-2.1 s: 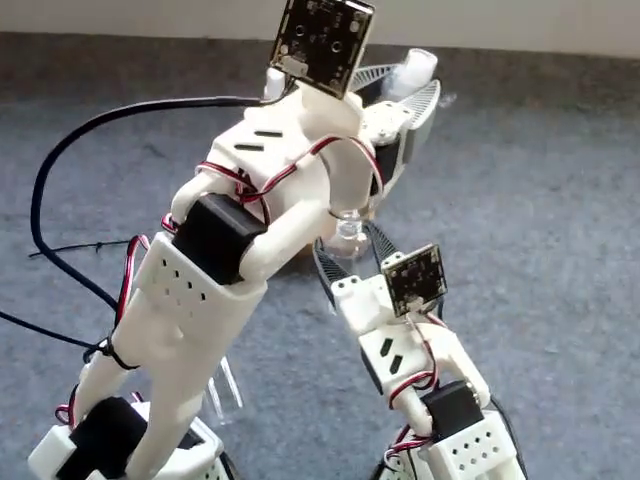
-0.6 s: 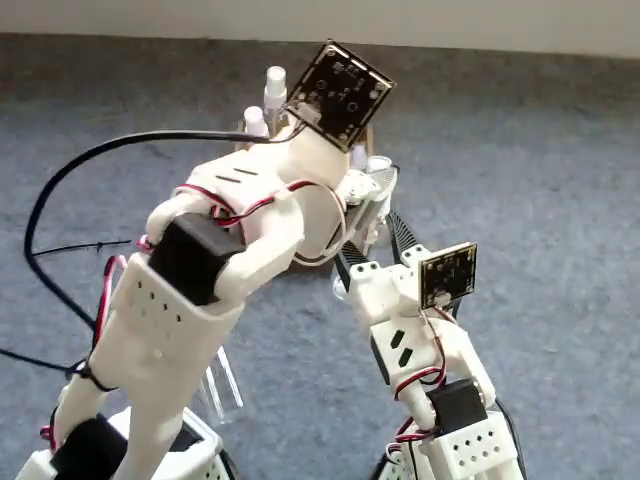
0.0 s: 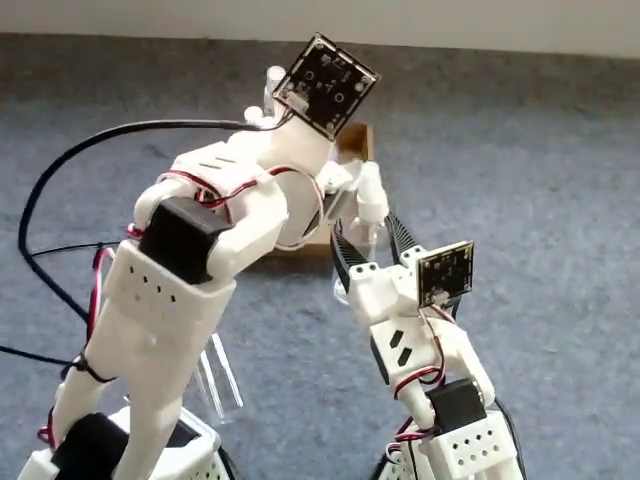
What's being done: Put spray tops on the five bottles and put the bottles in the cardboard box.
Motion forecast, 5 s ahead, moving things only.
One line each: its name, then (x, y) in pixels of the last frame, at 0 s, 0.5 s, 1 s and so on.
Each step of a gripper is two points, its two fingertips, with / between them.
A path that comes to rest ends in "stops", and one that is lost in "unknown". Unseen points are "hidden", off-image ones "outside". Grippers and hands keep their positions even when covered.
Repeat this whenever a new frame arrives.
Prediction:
white spray top with tube: (372, 198) (399, 185) (338, 124) (292, 100) (301, 105) (343, 55) (342, 37) (345, 63) (346, 71) (346, 83) (341, 93)
clear plastic bottle: (359, 261) (381, 247) (324, 210) (283, 196) (292, 188) (330, 132) (337, 105) (342, 117) (343, 125) (342, 134) (339, 141)
left gripper: (338, 160)/(361, 160) (280, 152)/(340, 172) (262, 200)/(320, 231) (248, 228)/(304, 266) (240, 222)/(297, 258) (213, 211)/(274, 234) (145, 201)/(210, 209) (74, 194)/(143, 186) (76, 193)/(145, 186) (83, 193)/(152, 185) (84, 191)/(153, 185)
right gripper: (334, 226)/(389, 212) (357, 210)/(413, 205) (294, 173)/(352, 158) (248, 158)/(308, 138) (258, 152)/(318, 134) (302, 101)/(359, 87) (312, 78)/(361, 69) (319, 91)/(364, 85) (320, 96)/(365, 90) (320, 105)/(365, 98) (316, 115)/(360, 108)

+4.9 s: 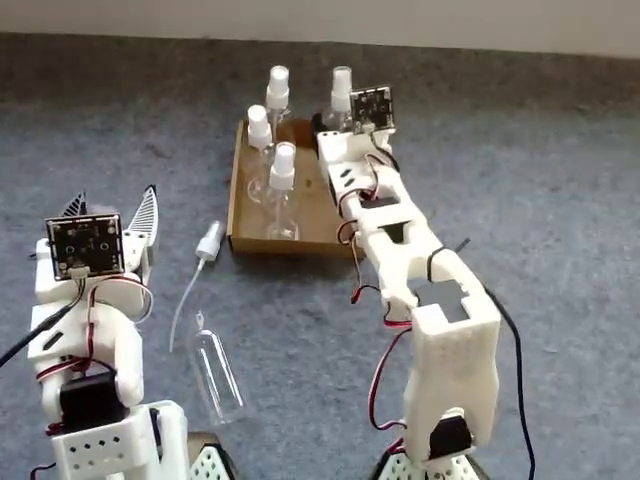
white spray top with tube: (341, 93) (340, 93) (347, 90) (353, 97) (345, 102) (335, 101) hidden hidden hidden (341, 107) (341, 107)
left gripper: (84, 191)/(153, 185) (84, 191)/(153, 185) (84, 191)/(153, 185) (84, 191)/(153, 185) (88, 191)/(157, 185) (91, 189)/(161, 185) (86, 189)/(156, 184) (62, 188)/(133, 182) outside outside outside
right gripper: (316, 115)/(360, 108) (316, 115)/(360, 108) (319, 113)/(367, 107) (322, 116)/(376, 109) (318, 113)/(378, 106) (315, 64)/(378, 58) (313, 35)/(381, 27) (295, 94)/(361, 79) (230, 215)/(289, 193) (165, 335)/(218, 308) (179, 372)/(228, 347)

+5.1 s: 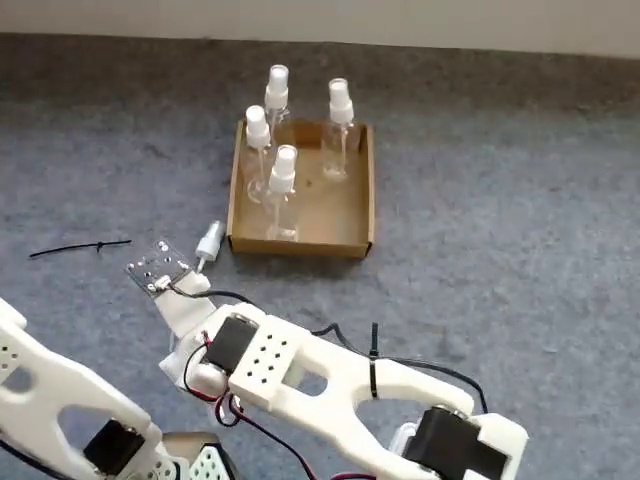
white spray top with tube: (203, 258) (203, 258) (203, 258) (203, 258) (203, 258) (203, 258) (203, 258) (200, 256) (179, 238) (160, 222) (161, 218)
clear plastic bottle: (217, 373) (213, 373) (237, 355) (384, 284) (456, 265) (453, 272) (454, 278) (454, 278) (454, 279) (456, 281) (457, 269)
left gripper: outside outside outside outside (52, 236)/(106, 224) (133, 234)/(186, 243) (172, 238)/(215, 254) (185, 240)/(214, 246) (174, 226)/(197, 231) (154, 209)/(178, 213) (151, 207)/(176, 210)
right gripper: (182, 379)/(230, 355) (188, 374)/(228, 356) (205, 345)/(246, 326) (355, 271)/(399, 258) (430, 248)/(474, 245) (428, 255)/(471, 250) (429, 261)/(472, 256) (429, 261)/(472, 256) (429, 263)/(472, 257) (430, 267)/(473, 260) (426, 256)/(469, 247)

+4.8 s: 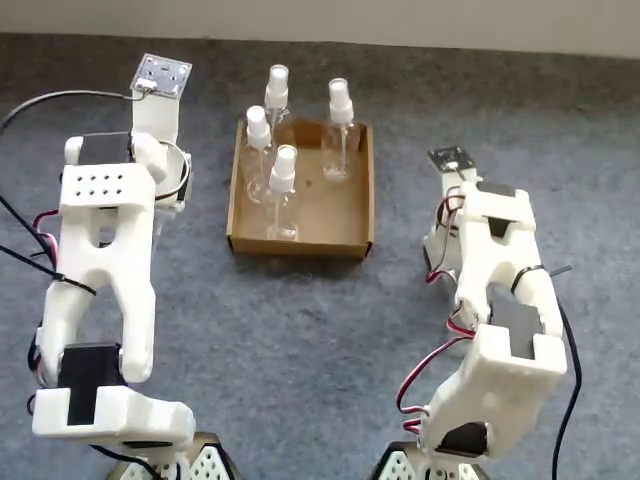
white spray top with tube: (161, 218) (161, 218) (161, 218) (161, 218) (158, 194) (171, 156) (209, 119) (246, 83) (221, 115) (231, 132) (277, 126)
clear plastic bottle: (457, 282) (456, 249) (455, 252) (454, 254) (447, 230) (419, 213) (367, 231) (315, 250) (310, 258) (315, 260) (318, 261)
left gripper: (151, 207)/(176, 210) (151, 207)/(176, 210) (151, 207)/(176, 210) (151, 207)/(176, 210) (148, 177)/(175, 179) (161, 130)/(192, 134) (199, 91)/(234, 97) (236, 51)/(276, 61) (208, 82)/(253, 91) (219, 98)/(264, 109) (268, 94)/(310, 107)
right gripper: (430, 269)/(473, 262) (421, 236)/(463, 225) (425, 236)/(467, 228) (427, 237)/(470, 230) (417, 205)/(465, 199) (387, 183)/(438, 174) (335, 210)/(382, 193) (284, 238)/(327, 212) (279, 247)/(321, 220) (283, 250)/(324, 222) (285, 251)/(325, 223)

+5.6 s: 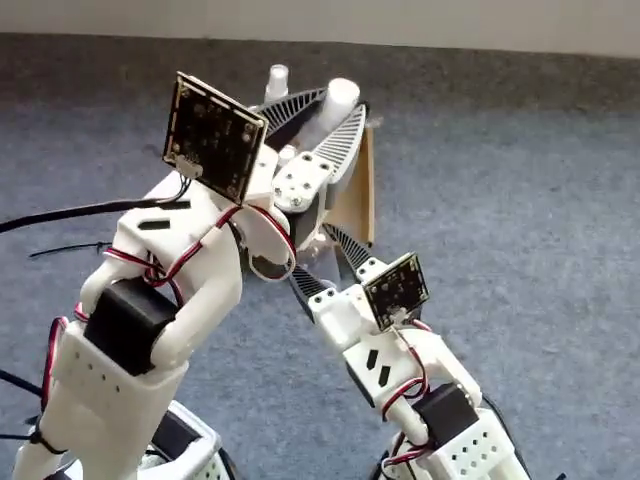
white spray top with tube: (331, 120) (331, 154) (327, 185) (326, 197) (329, 198) (332, 185) (334, 151) (339, 124) (351, 127) (348, 143) (346, 151)
clear plastic bottle: (322, 262) (326, 265) (328, 261) (329, 258) (329, 258) (333, 245) (342, 211) (350, 183) (348, 183) (346, 195) (344, 200)
left gripper: (327, 88)/(365, 104) (326, 127)/(359, 141) (318, 163)/(355, 181) (307, 180)/(344, 197) (299, 185)/(327, 197) (257, 189)/(280, 195) (165, 191)/(185, 191) (91, 197)/(107, 192) (87, 213)/(101, 209) (90, 217)/(104, 213) (90, 217)/(104, 213)
right gripper: (288, 253)/(326, 224) (294, 257)/(334, 227) (302, 251)/(344, 221) (304, 244)/(348, 216) (303, 242)/(345, 214) (305, 225)/(348, 199) (313, 188)/(357, 165) (320, 157)/(366, 137) (325, 152)/(368, 139) (324, 167)/(365, 156) (323, 175)/(363, 164)

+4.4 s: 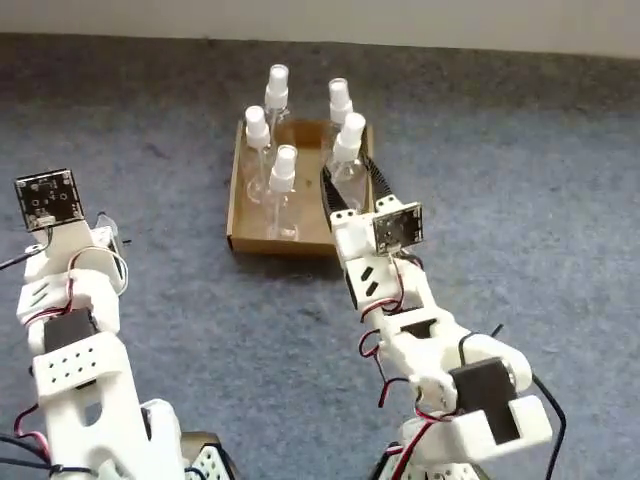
white spray top with tube: (348, 142) (346, 149) (345, 155) (345, 155) (345, 155) (346, 155) (351, 157) stops
right gripper: (324, 166)/(366, 155) (323, 173)/(363, 162) (323, 179)/(361, 168) (323, 179)/(361, 168) (323, 179)/(361, 168) (324, 179)/(362, 168) (326, 178)/(366, 166) (329, 176)/(370, 164) (327, 184)/(377, 168) (325, 191)/(382, 172) (329, 201)/(381, 184)

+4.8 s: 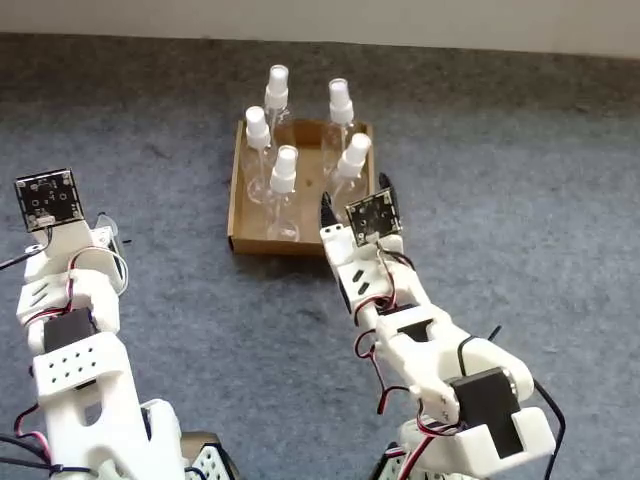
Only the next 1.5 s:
left gripper: (90, 217)/(104, 213) (97, 223)/(111, 220) (103, 230)/(117, 227) (110, 236)/(124, 234)
right gripper: (325, 192)/(383, 173) (335, 213)/(378, 199) (344, 235)/(372, 226) (354, 256)/(367, 252)

